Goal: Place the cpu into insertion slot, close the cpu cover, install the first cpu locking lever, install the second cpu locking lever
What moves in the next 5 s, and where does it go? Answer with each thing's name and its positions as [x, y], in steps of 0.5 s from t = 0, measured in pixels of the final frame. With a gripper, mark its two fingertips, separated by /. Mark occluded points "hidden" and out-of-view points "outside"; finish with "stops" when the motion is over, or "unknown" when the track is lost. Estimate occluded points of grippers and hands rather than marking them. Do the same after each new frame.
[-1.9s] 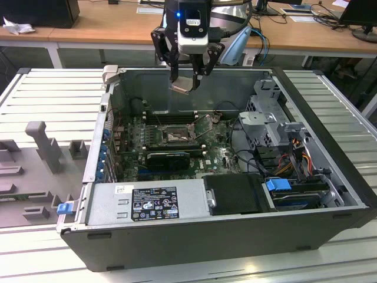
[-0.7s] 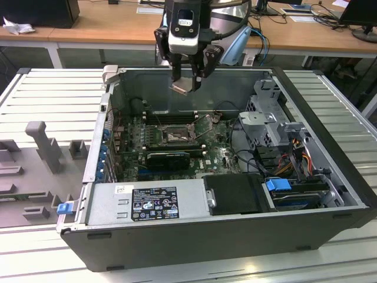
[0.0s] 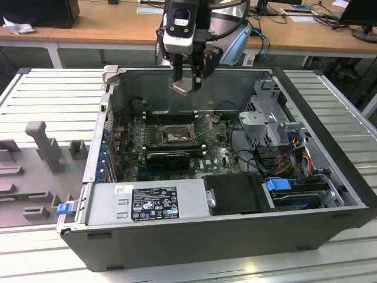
silver CPU chip: [184, 85] [184, 85] [184, 85] [184, 86] [185, 86] [185, 87] [185, 90] [184, 95] [184, 100] [183, 103] [183, 106]
gripper: [195, 90]/[179, 81] [195, 90]/[180, 81] [195, 91]/[180, 81] [195, 91]/[181, 81] [194, 91]/[181, 82] [194, 93]/[183, 82] [193, 95]/[184, 84] [191, 100]/[185, 88] [189, 108]/[186, 95] [188, 111]/[185, 99] [187, 114]/[185, 102]

